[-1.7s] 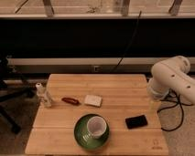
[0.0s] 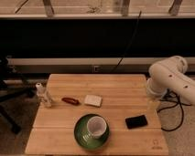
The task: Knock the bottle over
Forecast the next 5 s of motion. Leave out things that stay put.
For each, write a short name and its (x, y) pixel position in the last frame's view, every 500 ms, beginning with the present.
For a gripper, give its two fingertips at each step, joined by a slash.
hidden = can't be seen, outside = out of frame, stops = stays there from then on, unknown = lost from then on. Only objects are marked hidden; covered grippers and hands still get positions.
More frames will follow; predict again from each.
robot's right gripper: (149, 112)/(143, 91) (149, 112)/(142, 91) (149, 112)/(141, 91) (148, 112)/(139, 90) (148, 112)/(138, 90) (148, 112)/(137, 90) (147, 111)/(136, 91) (147, 111)/(135, 91) (146, 111)/(133, 91) (146, 111)/(132, 91) (145, 110)/(131, 91)

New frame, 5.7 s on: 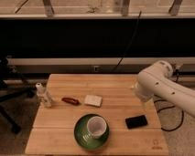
robot's right gripper: (144, 110)/(129, 91) (143, 109)/(127, 92) (143, 109)/(126, 92) (135, 104)/(127, 96) (123, 98)/(122, 97) (114, 97)/(113, 96) (105, 96)/(104, 95) (97, 96)/(96, 95) (88, 97)/(87, 96) (82, 98)/(81, 98) (77, 97)/(76, 97)

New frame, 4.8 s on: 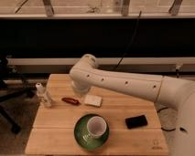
robot's right gripper: (79, 98)/(78, 97) (72, 98)/(71, 98) (65, 101)/(63, 100) (62, 101)/(60, 100) (58, 99)/(56, 98) (52, 98)/(50, 98) (47, 97)/(45, 96) (48, 96)/(46, 96) (47, 95)/(46, 95) (45, 93)/(43, 93) (42, 92)/(41, 92)

